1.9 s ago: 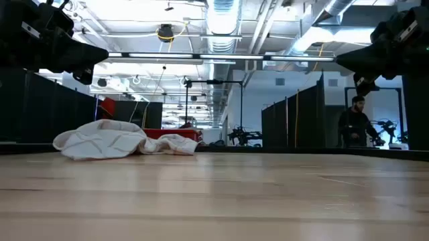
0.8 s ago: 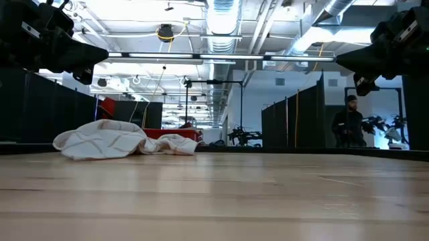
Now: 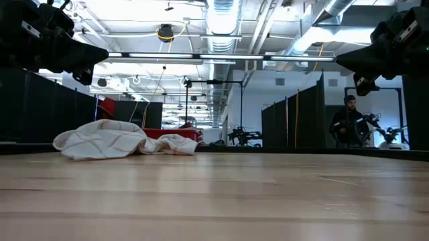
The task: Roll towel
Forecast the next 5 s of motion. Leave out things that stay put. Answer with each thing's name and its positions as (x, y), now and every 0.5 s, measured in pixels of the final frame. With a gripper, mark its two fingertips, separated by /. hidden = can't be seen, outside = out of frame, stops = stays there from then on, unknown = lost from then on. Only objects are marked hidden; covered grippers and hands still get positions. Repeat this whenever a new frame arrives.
white towel with red checks: (121, 141) (121, 141) (121, 141) (121, 141) (121, 141) (121, 140) (121, 138) (122, 135) (125, 129) (126, 120) (109, 110)
robot's left gripper: (106, 57)/(106, 57) (135, 31)/(133, 28) (71, 86)/(60, 75) (84, 140)/(80, 142) (88, 134)/(90, 133) (82, 148)/(84, 149) (78, 159)/(79, 161) (99, 133)/(99, 133) (133, 51)/(133, 50) (128, 50)/(128, 50) (70, 11)/(69, 10)
robot's right gripper: (336, 61)/(336, 61) (336, 61)/(336, 61) (336, 61)/(336, 61) (336, 61)/(336, 61) (336, 61)/(336, 61) (336, 61)/(336, 61) (336, 61)/(336, 61) (336, 60)/(336, 60) (335, 66)/(335, 66) (281, 78)/(281, 78) (211, 93)/(211, 93)

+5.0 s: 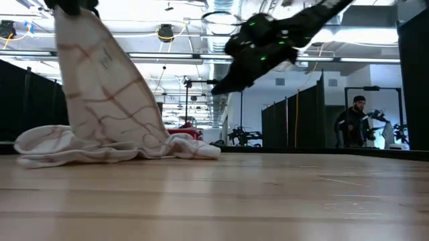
white towel with red checks: (109, 110) (90, 102) (89, 102) (90, 102) (91, 102) (93, 102) (93, 102) (92, 102) (94, 102) (95, 102) (109, 110)
robot's left gripper: (70, 11)/(69, 10) outside outside outside outside outside outside outside outside outside (74, 16)/(74, 15)
robot's right gripper: (211, 93)/(211, 93) (201, 111)/(199, 111) (208, 133)/(206, 130) (202, 138)/(199, 137) (199, 137)/(196, 136) (198, 138)/(195, 136) (194, 126)/(192, 125) (194, 136)/(192, 134) (195, 139)/(193, 137) (190, 138)/(189, 137) (201, 111)/(201, 111)

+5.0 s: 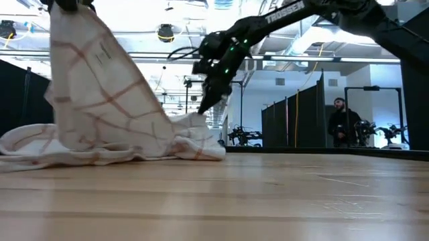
white towel with red checks: (109, 110) (153, 120) (168, 119) (170, 121) (162, 123) (160, 123) (160, 123) (160, 123) (161, 123) (171, 121) (194, 111)
robot's left gripper: (74, 16)/(74, 15) (140, 48)/(140, 47) (148, 57)/(148, 57) (156, 39)/(156, 39) (154, 40)/(154, 40) (153, 40)/(153, 39) (153, 40)/(153, 40) (153, 39)/(153, 39) (153, 39)/(153, 39) (153, 39)/(153, 38) (161, 30)/(161, 29)
robot's right gripper: (201, 111)/(201, 111) (230, 86)/(230, 86) (242, 75)/(242, 75) (262, 47)/(262, 47) (260, 82)/(260, 82) (258, 133)/(256, 132) (252, 140)/(249, 138) (256, 151)/(253, 149) (257, 159)/(255, 159) (267, 111)/(267, 111) (280, 62)/(280, 62)

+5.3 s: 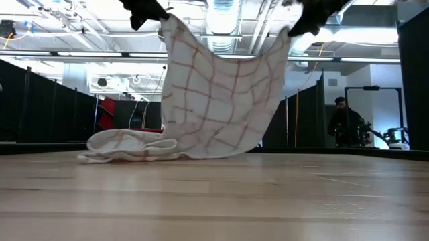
white towel with red checks: (208, 105) (225, 75) (233, 59) (248, 55) (232, 54) (238, 51) (239, 48) (239, 46) (229, 42) (225, 42) (225, 46)
robot's left gripper: (167, 19)/(167, 18) outside outside outside outside outside outside outside outside outside outside
robot's right gripper: (289, 35)/(289, 35) (300, 2)/(300, 2) outside outside outside outside outside outside outside outside outside

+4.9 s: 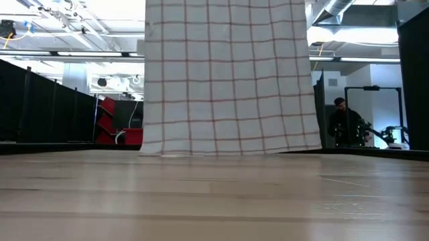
white towel with red checks: (227, 44) (217, 51) (214, 60) (206, 56) (206, 59) (212, 68) (220, 80) (225, 91) (223, 105) (220, 130) (219, 152)

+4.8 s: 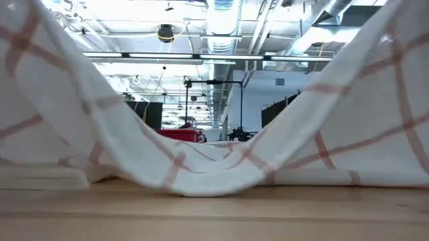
white towel with red checks: (219, 149) (220, 156) (221, 162) (221, 163) (221, 163) (221, 163) (221, 163) (223, 163) (225, 162) stops
robot's left gripper: outside outside (97, 60)/(101, 46) (111, 98)/(121, 96) (115, 106)/(123, 104) (120, 105)/(127, 103) (120, 105)/(127, 103) (120, 105)/(126, 103) (118, 107)/(126, 106) (120, 127)/(131, 124) (133, 145)/(144, 141)
robot's right gripper: outside outside (322, 75)/(326, 82) (294, 99)/(302, 100) (293, 128)/(302, 131) (294, 151)/(303, 153) (288, 152)/(296, 154) (293, 152)/(294, 152) (301, 142)/(301, 142) (304, 142)/(304, 142) (305, 142)/(305, 142)

